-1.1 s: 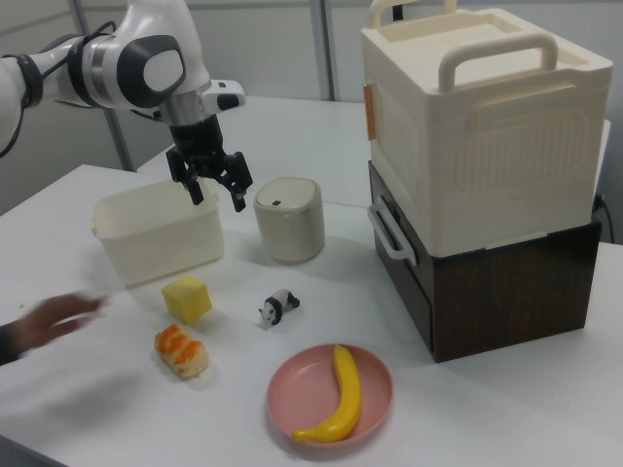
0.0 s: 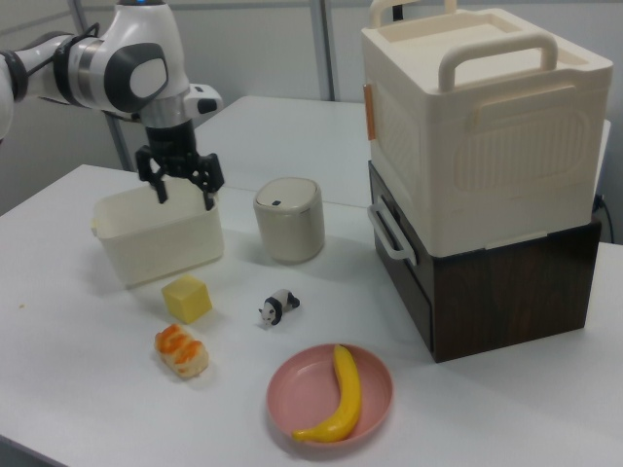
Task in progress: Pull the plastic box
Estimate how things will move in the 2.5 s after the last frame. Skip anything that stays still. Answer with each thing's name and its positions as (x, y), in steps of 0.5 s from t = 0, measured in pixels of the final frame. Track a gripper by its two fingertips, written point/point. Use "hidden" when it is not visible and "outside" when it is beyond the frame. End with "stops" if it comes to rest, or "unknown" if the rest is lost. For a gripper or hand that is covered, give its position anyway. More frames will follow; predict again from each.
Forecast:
white plastic box: (160, 232) (160, 232) (160, 233) (161, 237) (162, 240) (163, 244)
black robot gripper: (163, 202)/(209, 209) (149, 204)/(197, 203) (143, 213)/(191, 206) (142, 227)/(190, 217) (144, 236)/(192, 224) (156, 223)/(206, 215)

